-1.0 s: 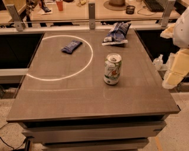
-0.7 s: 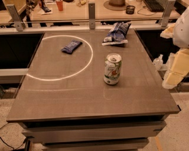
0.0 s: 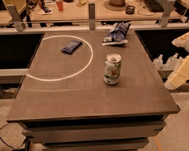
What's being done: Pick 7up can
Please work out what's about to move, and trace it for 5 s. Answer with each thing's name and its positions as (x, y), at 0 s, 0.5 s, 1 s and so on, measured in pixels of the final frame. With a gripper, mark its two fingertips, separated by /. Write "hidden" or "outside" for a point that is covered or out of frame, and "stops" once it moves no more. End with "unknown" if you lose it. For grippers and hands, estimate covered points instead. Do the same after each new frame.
robot gripper: (167, 87)/(173, 43) (165, 90)/(177, 50) (159, 91)/(172, 51) (151, 91)/(165, 51) (142, 91)/(156, 53) (137, 91)/(152, 55) (132, 91)/(146, 55) (127, 91)/(139, 54) (119, 90)/(131, 55) (113, 89)/(124, 56) (107, 90)/(118, 56)

